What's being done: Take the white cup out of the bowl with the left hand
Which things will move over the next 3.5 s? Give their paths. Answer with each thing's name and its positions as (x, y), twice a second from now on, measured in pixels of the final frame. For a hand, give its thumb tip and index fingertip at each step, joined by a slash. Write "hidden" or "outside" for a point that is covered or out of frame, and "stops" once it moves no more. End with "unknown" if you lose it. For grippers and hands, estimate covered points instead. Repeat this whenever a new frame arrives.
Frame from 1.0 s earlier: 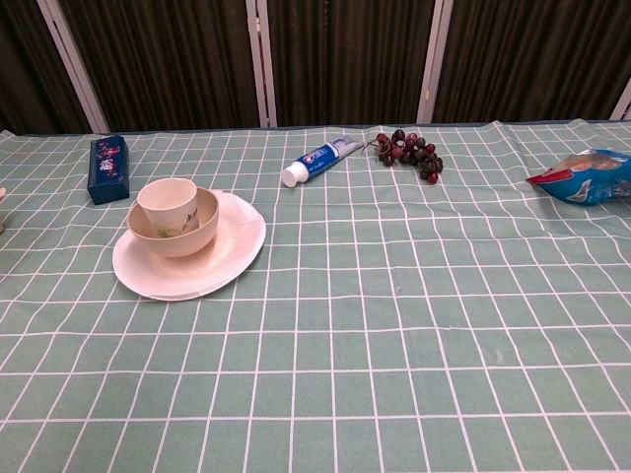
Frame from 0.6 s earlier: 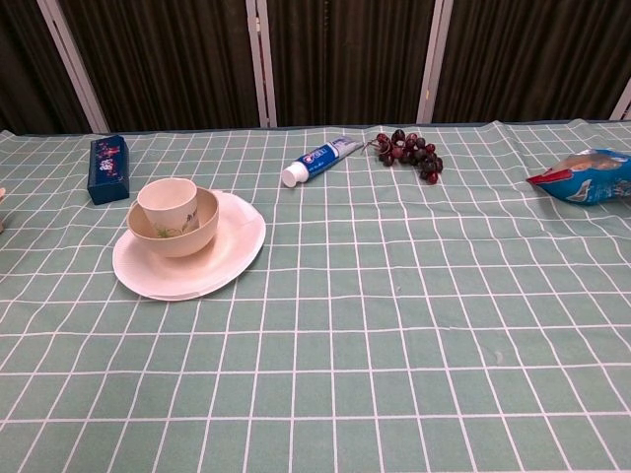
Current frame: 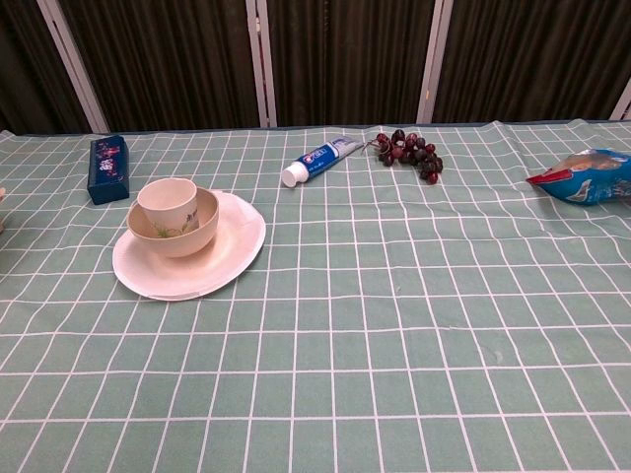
white paper cup: (171, 210) (171, 210) (171, 210) (174, 187) (198, 189) (208, 276) (216, 298) (208, 301)
left robot hand: outside (89, 192)/(95, 169) (145, 217)/(154, 193) (157, 207)/(160, 198) (175, 219)/(178, 213) (180, 300)/(187, 295) (181, 307)/(207, 289) (157, 272)/(219, 196)

